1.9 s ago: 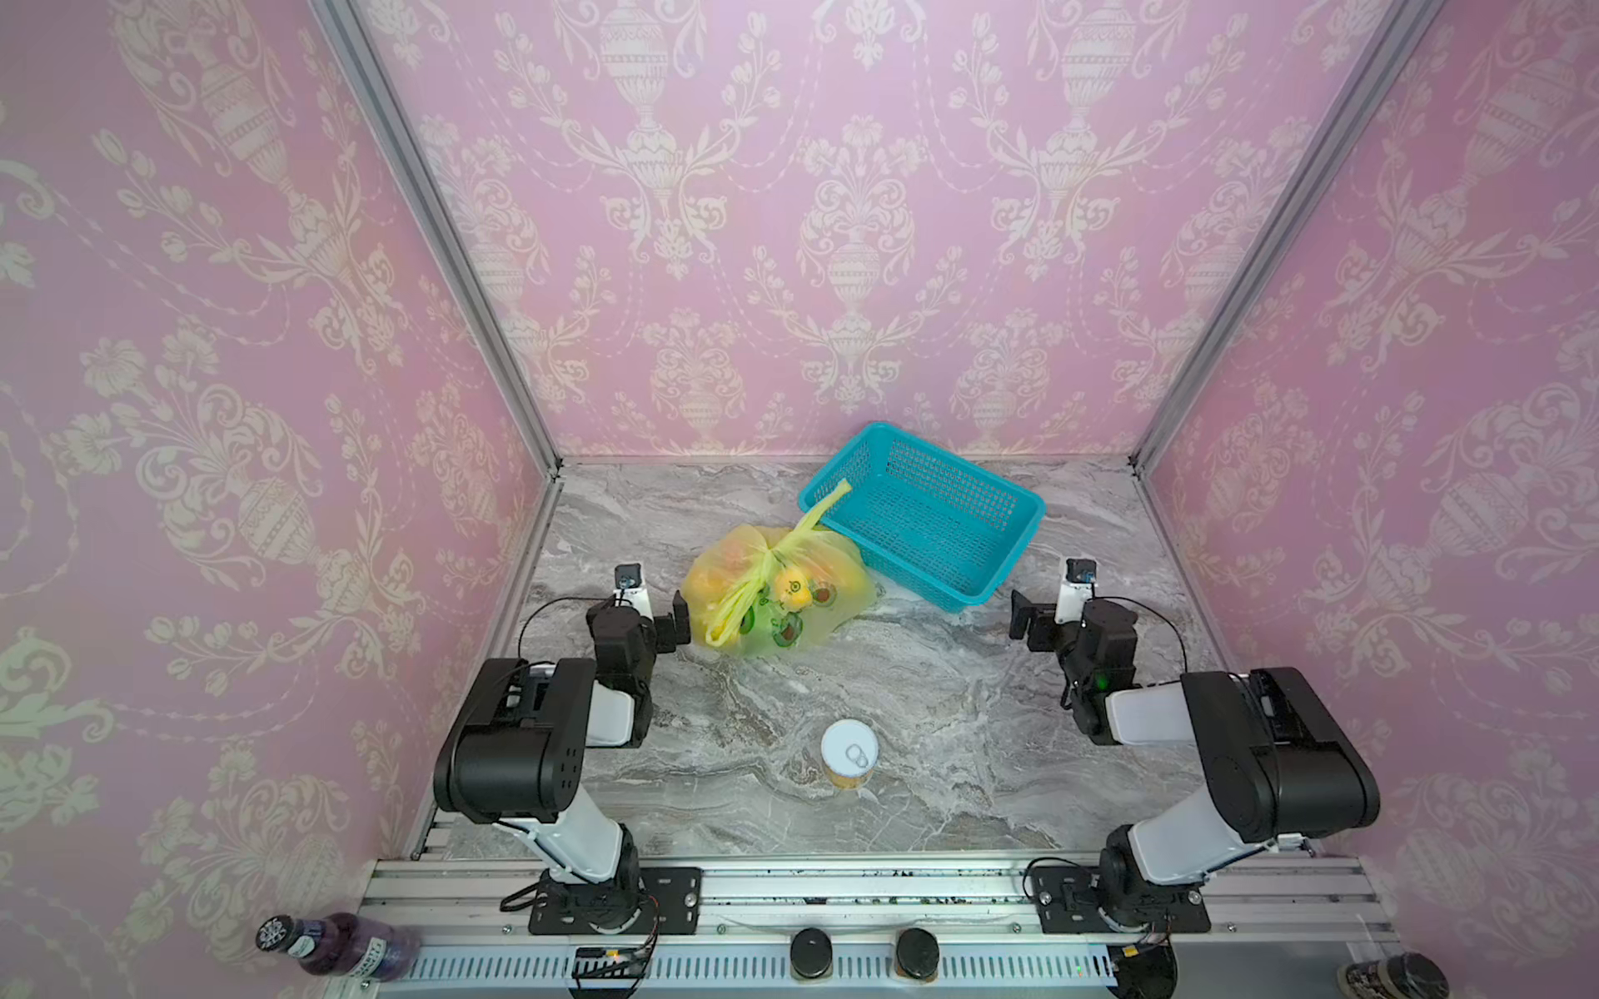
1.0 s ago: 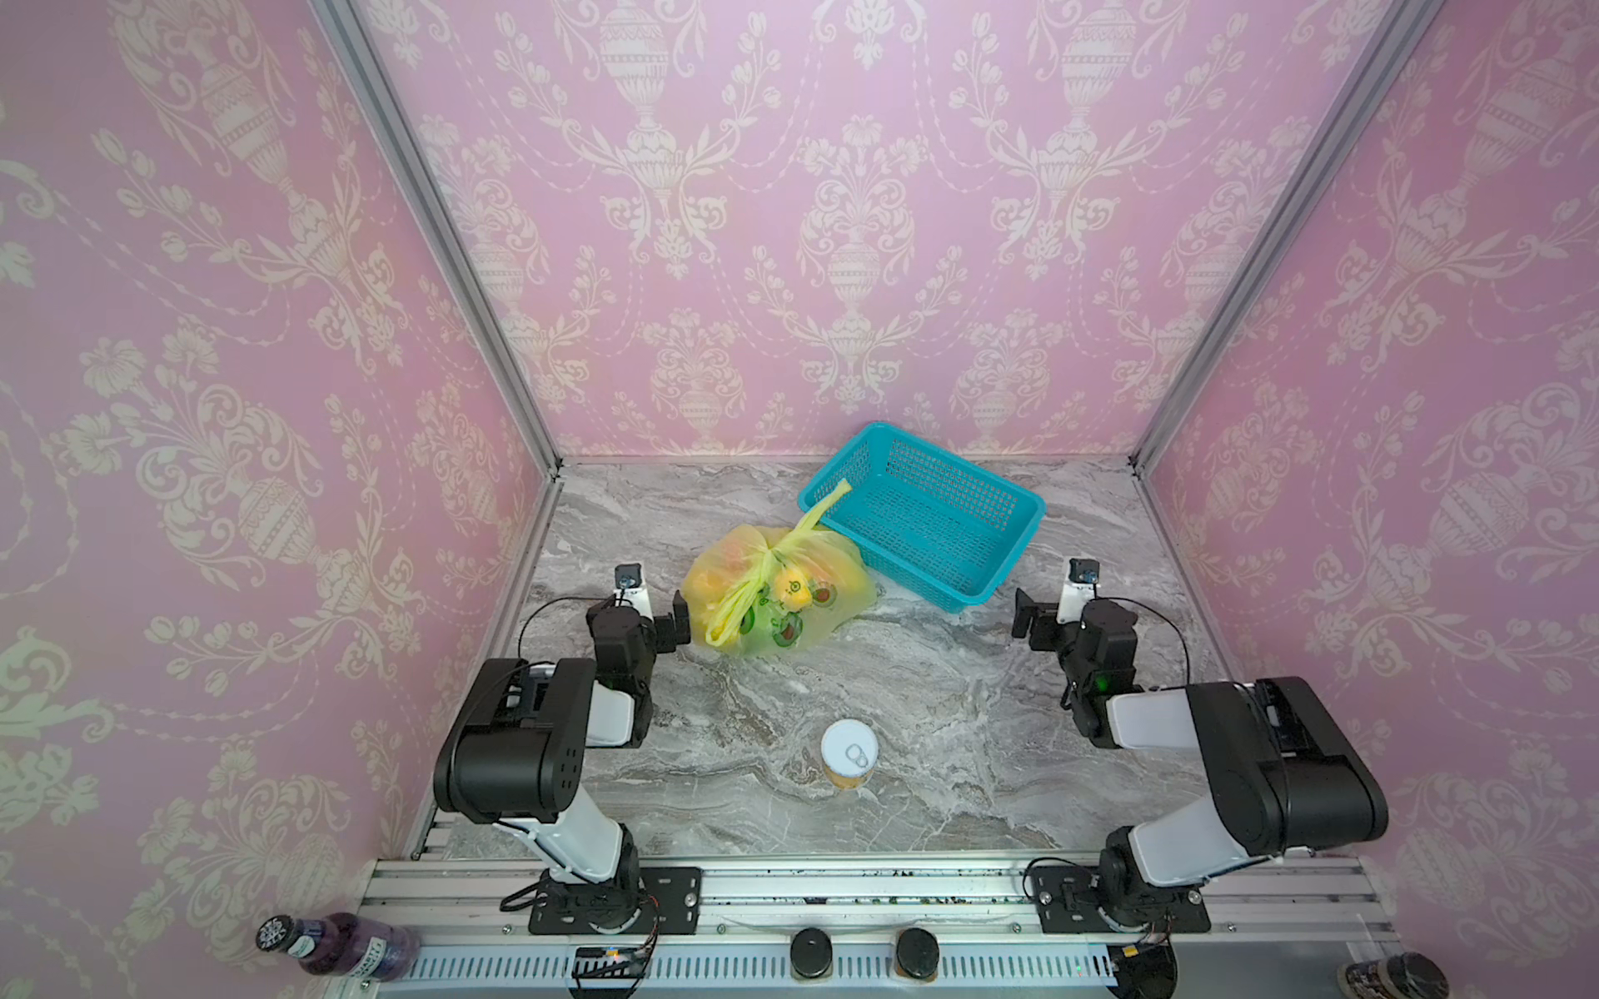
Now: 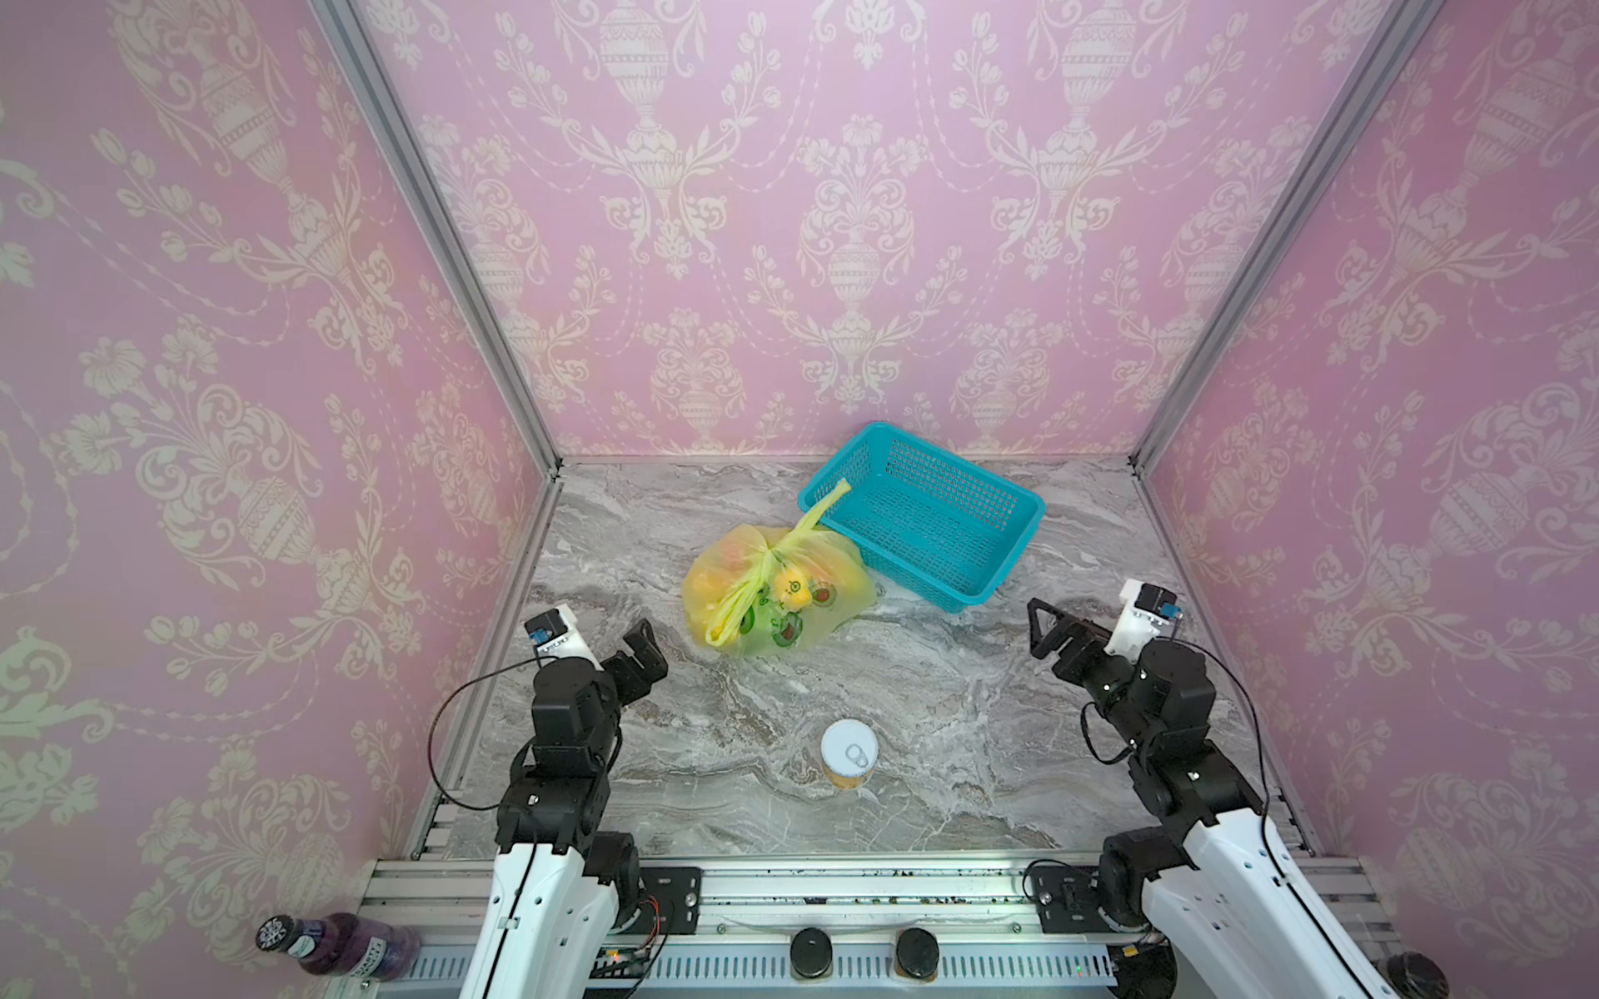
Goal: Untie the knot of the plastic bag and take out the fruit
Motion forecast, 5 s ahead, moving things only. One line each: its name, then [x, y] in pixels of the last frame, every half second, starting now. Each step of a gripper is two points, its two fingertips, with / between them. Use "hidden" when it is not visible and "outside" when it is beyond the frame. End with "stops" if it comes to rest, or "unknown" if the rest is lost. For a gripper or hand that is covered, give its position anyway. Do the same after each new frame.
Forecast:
yellow plastic bag: [777, 584] [777, 584] [774, 586] [770, 591] [790, 616] [799, 626] [798, 631] [791, 640] [782, 648] stops
red apple: [742, 552] [742, 552] [742, 552] [744, 556] [770, 579] [781, 588] [782, 594] [770, 605] [773, 611] [763, 622] [755, 626]
yellow-orange round fruit: [792, 587] [792, 587] [792, 590] [803, 605] [827, 651] [834, 668] [833, 673] [836, 680] [825, 684] stops
robot's left gripper: [587, 654]/[646, 624] [629, 665]/[681, 640] [634, 641]/[687, 618] [638, 637]/[691, 616] [685, 636]/[741, 625] [738, 616]/[790, 609] [760, 599]/[761, 599] [719, 610]/[721, 609] [665, 633]/[667, 632] [653, 646]/[655, 646] [650, 651]/[652, 650]
robot's right gripper: [1030, 603]/[1077, 623] [858, 621]/[907, 608] [785, 567]/[830, 553] [801, 569]/[803, 569] [833, 610]/[834, 609] [836, 626]/[837, 626] [838, 632]/[839, 632] [848, 636]/[849, 635] [865, 639]/[866, 639] [886, 642]/[887, 642] [909, 640]/[919, 639]

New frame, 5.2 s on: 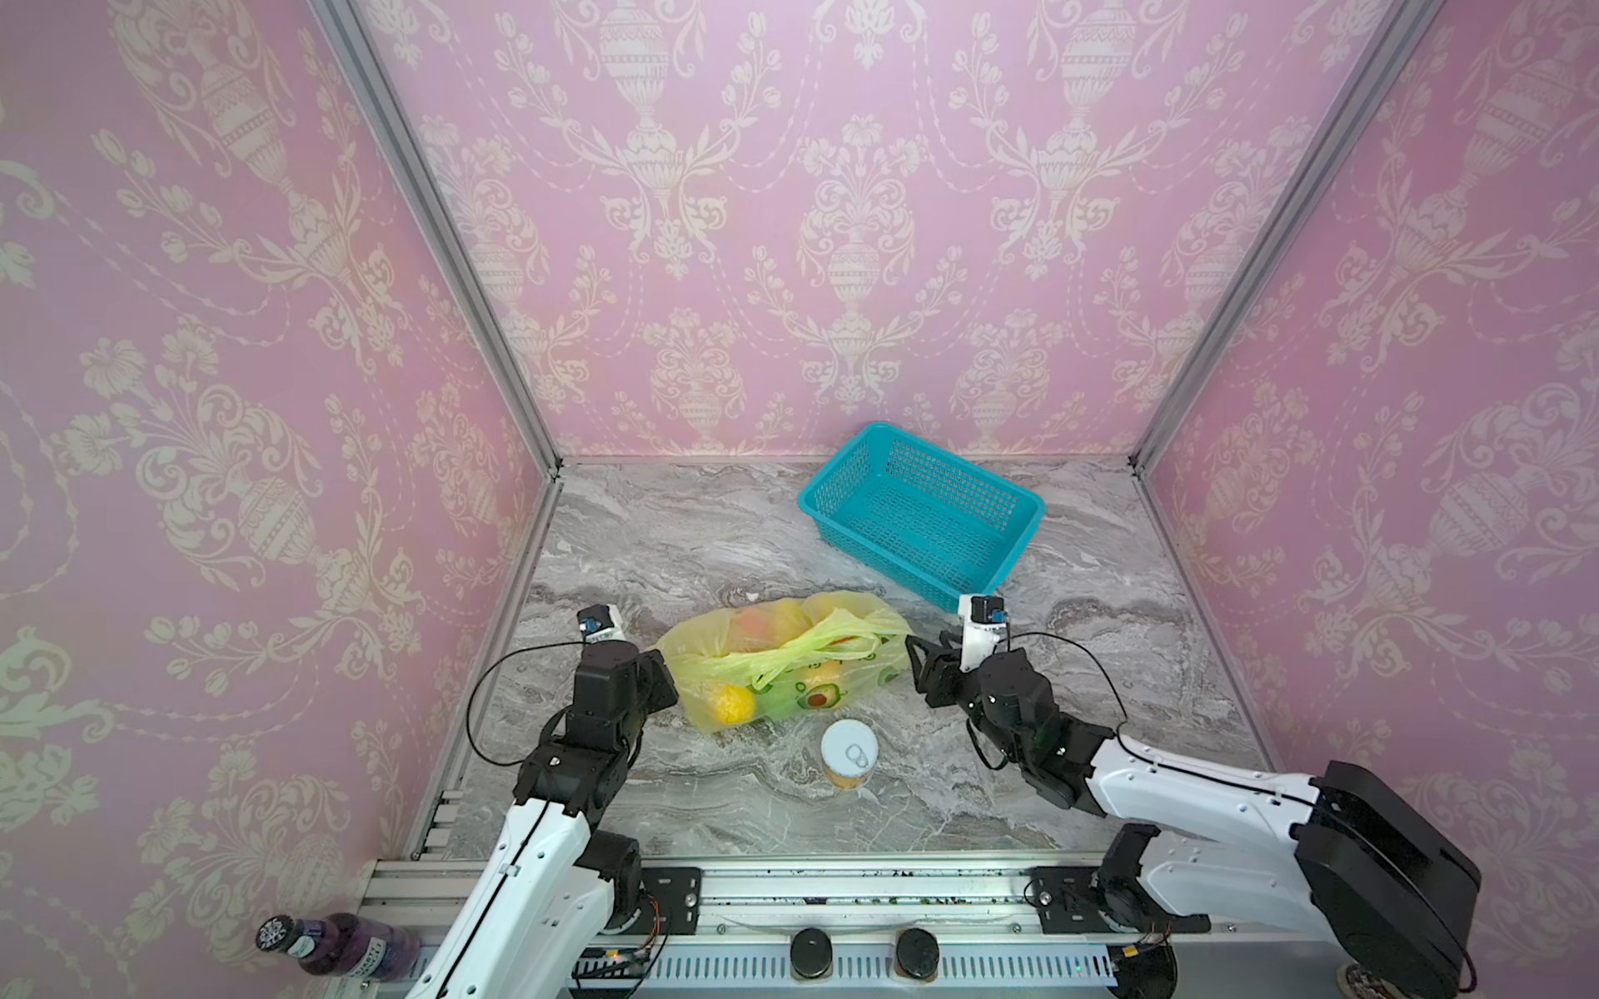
yellow plastic bag: [782, 657] [772, 659] [778, 659] [784, 659] [794, 658] [801, 657] [800, 656] [812, 654] stops
robot's left gripper: [646, 657]/[648, 657] [641, 655]/[643, 655] [642, 657]/[645, 656] [658, 648]/[716, 647] [736, 656]/[799, 681] [742, 654]/[805, 681] [761, 659]/[763, 659] [718, 641]/[720, 641] [727, 645]/[729, 646] [728, 645]/[730, 645] [671, 621]/[734, 632]
robot's right gripper: [908, 638]/[939, 635] [844, 645]/[898, 615] [844, 640]/[848, 637] [875, 627]/[876, 627] [879, 626]/[880, 626] [889, 623]/[890, 623] [896, 617]/[898, 617] [914, 620]/[933, 619] [875, 639]/[933, 610] [891, 586]/[892, 585] [932, 581]/[933, 581]

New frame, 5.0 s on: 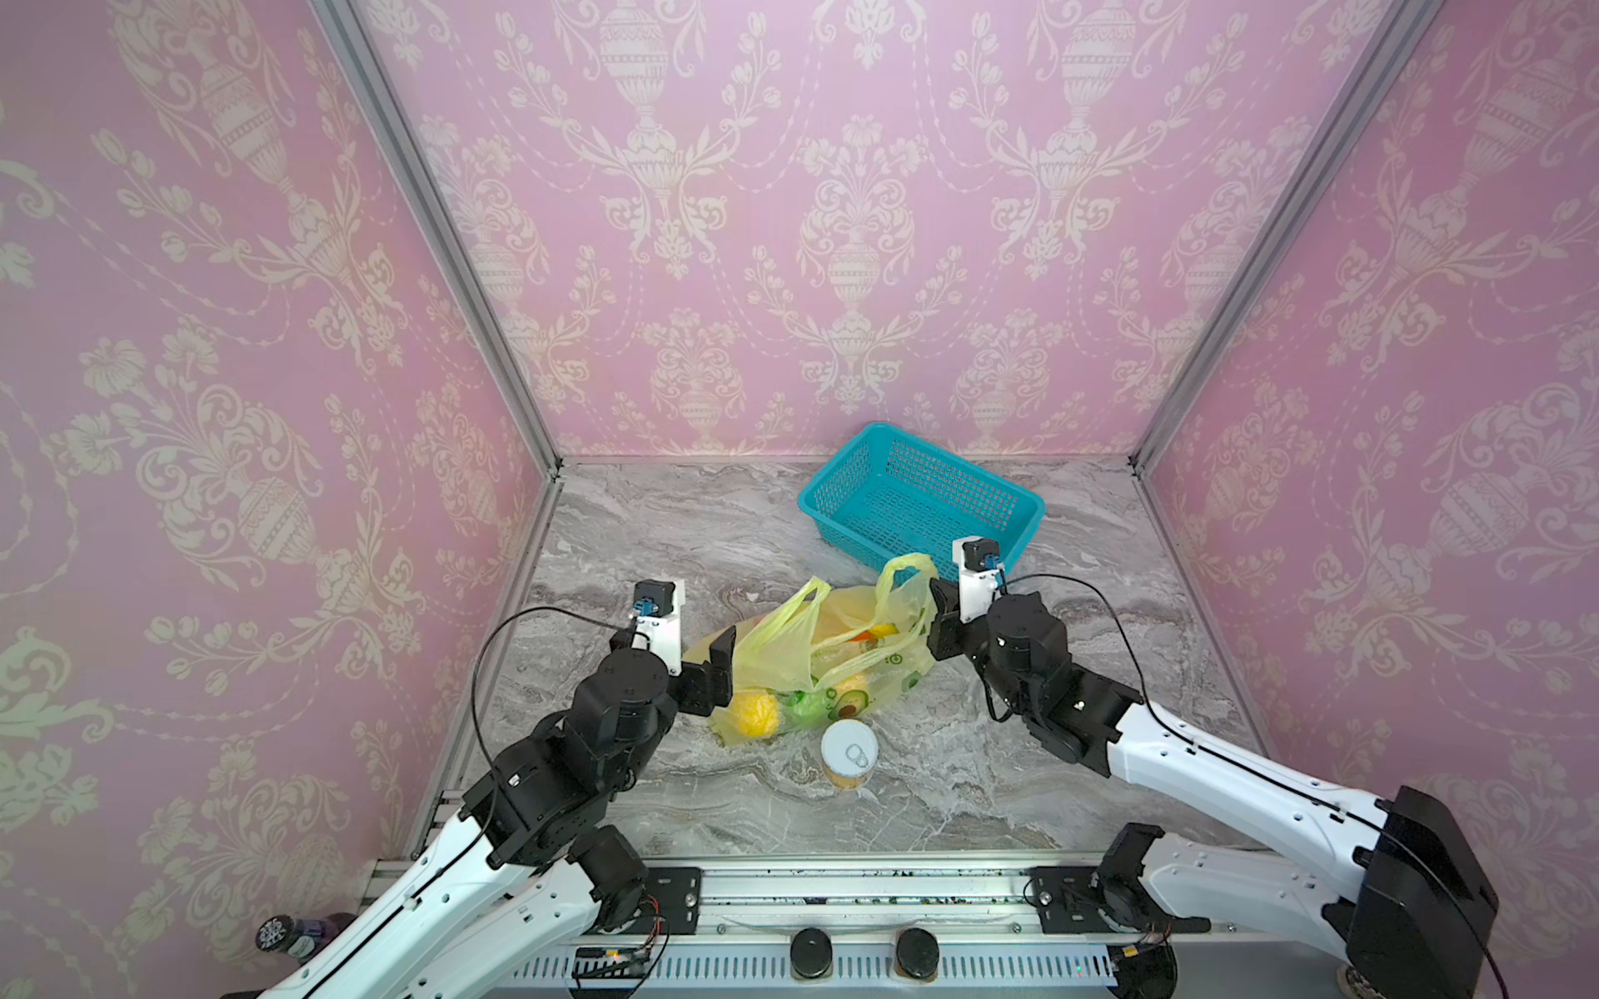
yellow plastic bag: [822, 652] [835, 652] [822, 650] [821, 647] [784, 629] [780, 639] [773, 639] [778, 642] [780, 639] [780, 635] [775, 617]
yellow-orange round fruit: [849, 687] [852, 689] hidden [842, 680] [821, 671] stops
robot's left gripper: [671, 621]/[734, 632] [754, 621]/[816, 655] [794, 615]/[853, 651] [770, 560]/[772, 561] [711, 522]/[713, 522] [657, 583]/[717, 588] [712, 420]/[785, 437] [782, 579]/[819, 615] [756, 600]/[792, 637] [762, 582]/[763, 584] [740, 482]/[742, 483]
robot's right gripper: [932, 581]/[933, 581] [932, 593]/[933, 593] [919, 598]/[920, 598] [910, 577]/[912, 577] [882, 529]/[883, 529] [883, 565]/[884, 565] stops

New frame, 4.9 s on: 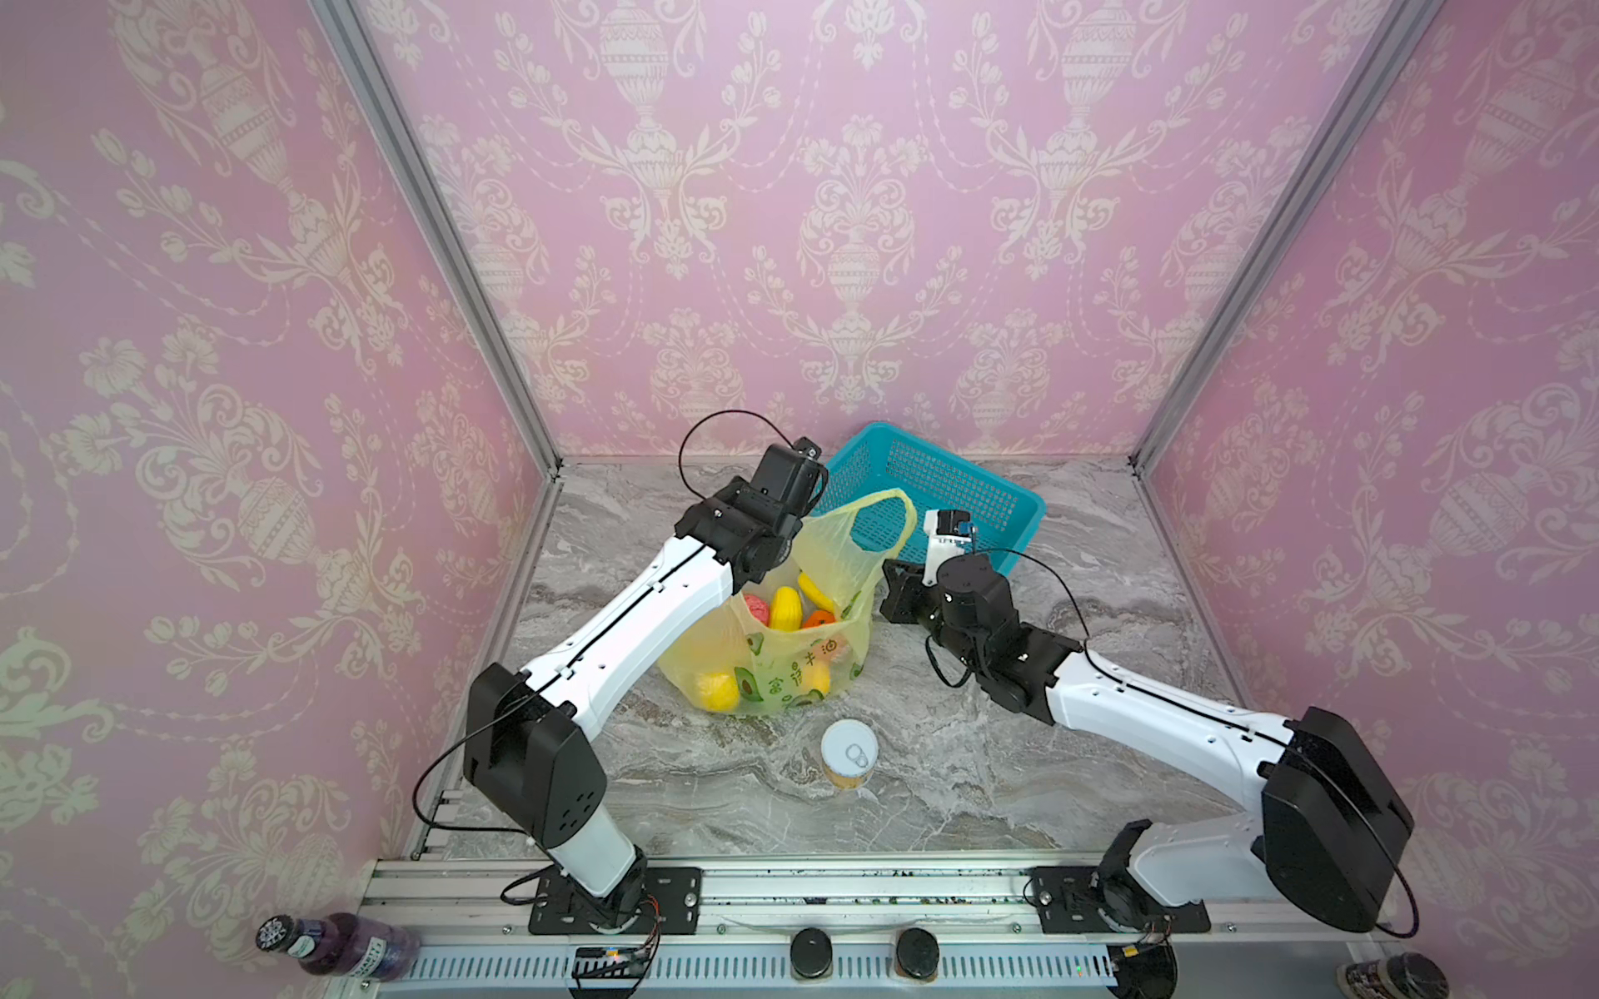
red apple: [752, 612] [759, 633] [766, 655] stops
yellow-orange round fruit: [815, 674] [799, 650] [783, 627] stops
robot's left gripper: [746, 504]/[747, 505] [713, 469]/[715, 470] [739, 580]/[741, 580] [753, 604]/[755, 604] [755, 604]/[757, 605] [753, 603]/[758, 604] [728, 598]/[767, 608] [748, 610]/[750, 610] [729, 597]/[731, 597] stops
robot's right gripper: [885, 563]/[886, 563] [860, 566]/[905, 565] [849, 604]/[900, 571] [867, 621]/[916, 579] [827, 668]/[862, 616] [864, 604]/[864, 604] [895, 586]/[896, 586] [889, 601]/[935, 577] [861, 660]/[901, 612] [793, 704]/[805, 677] [795, 671]/[808, 650]

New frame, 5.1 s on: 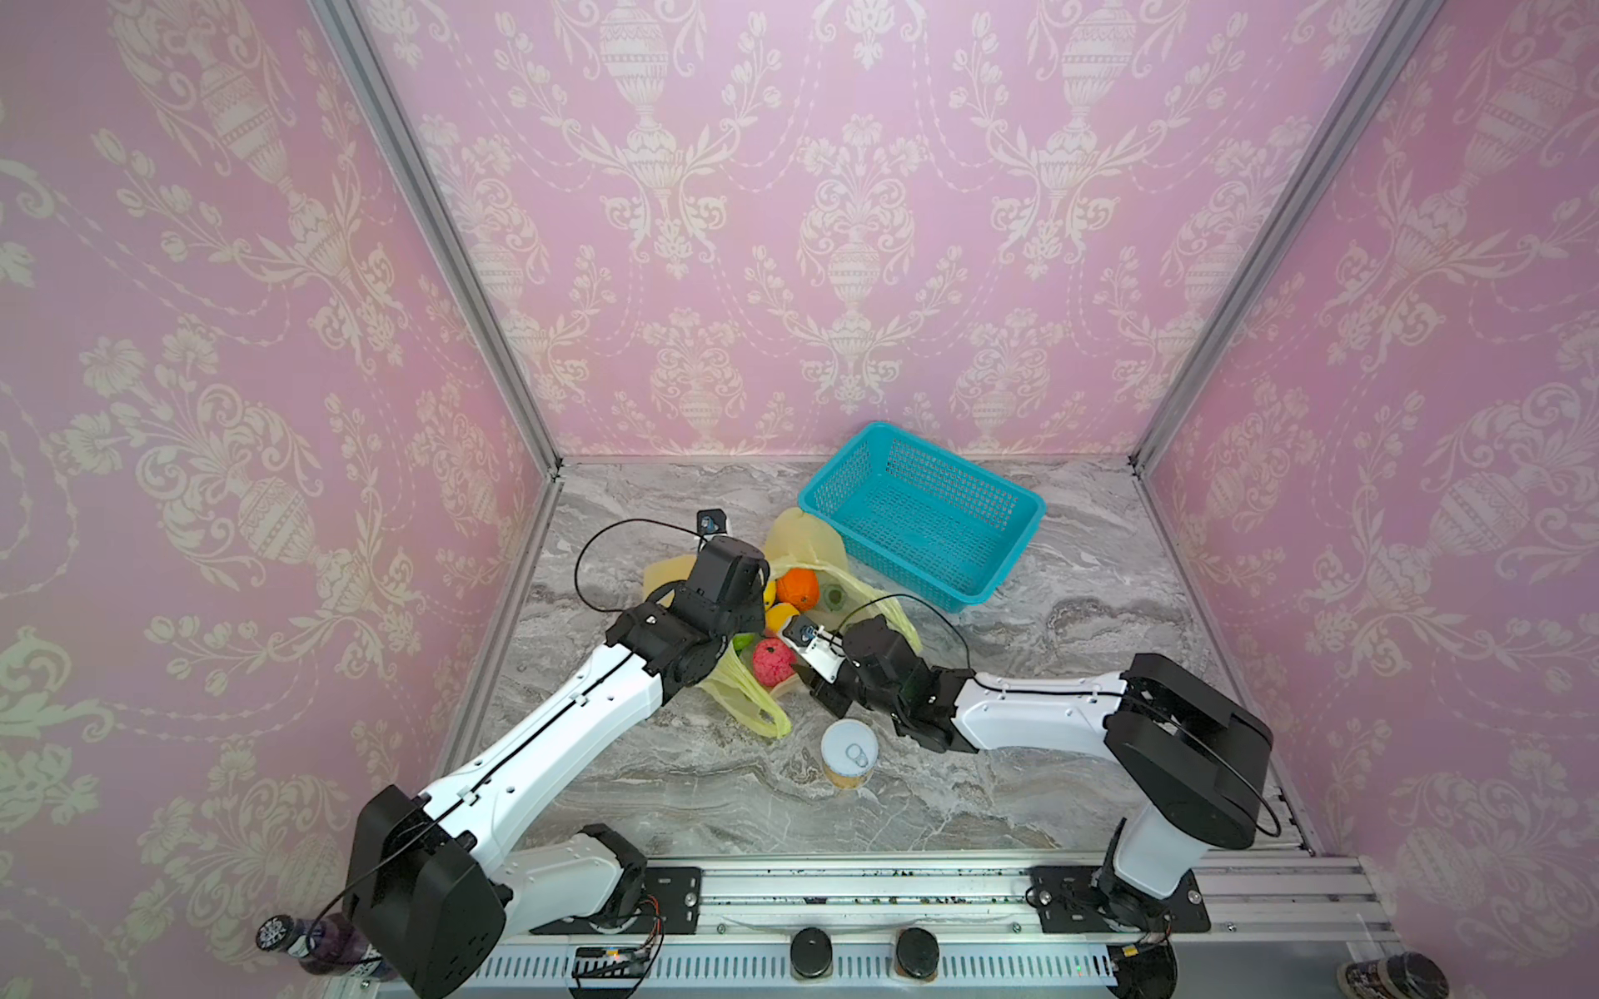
teal plastic basket: [922, 512] [922, 512] [922, 512] [922, 512] [922, 512] [922, 512] [925, 521] [932, 544] [937, 553] [942, 561] [944, 564]
red apple: [772, 662] [770, 661] [764, 657] [802, 659] [908, 611] [974, 554] hidden hidden hidden [939, 639] [939, 639]
robot's right gripper: [792, 666]/[805, 645] [756, 673]/[781, 633] [755, 670]/[772, 644] [785, 671]/[803, 641] [923, 591]/[953, 571] [950, 534]/[981, 532] [941, 558]/[971, 555] [918, 603]/[947, 600] [919, 612]/[948, 610] [918, 614]/[956, 613] [933, 602]/[975, 596]

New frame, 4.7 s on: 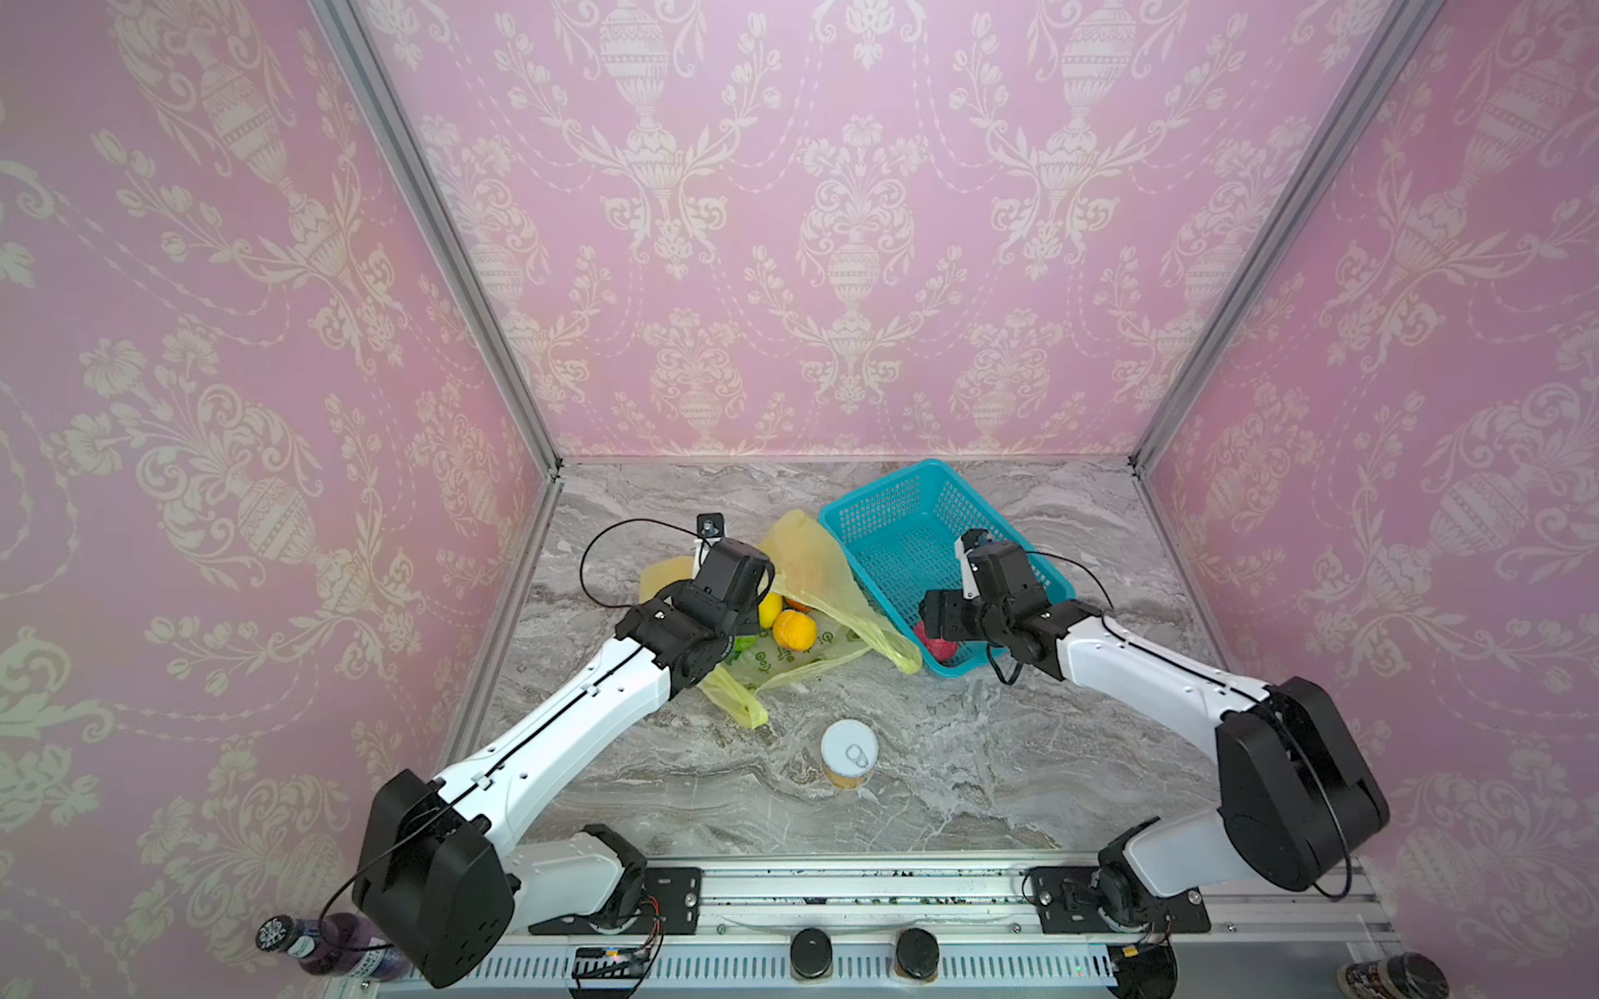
yellow-orange round fruit: [795, 629] [795, 629] [795, 629] [795, 629] hidden hidden [802, 627] [796, 634] [884, 606] [946, 577] hidden
robot's right gripper: [921, 607]/[972, 606] [906, 630]/[943, 604] [786, 698]/[812, 653] [773, 666]/[799, 637] [773, 633]/[813, 605] [775, 626]/[810, 607] [781, 631]/[811, 615] [763, 637]/[791, 615] [855, 625]/[881, 601] [941, 578]/[976, 572] [931, 596]/[965, 590]

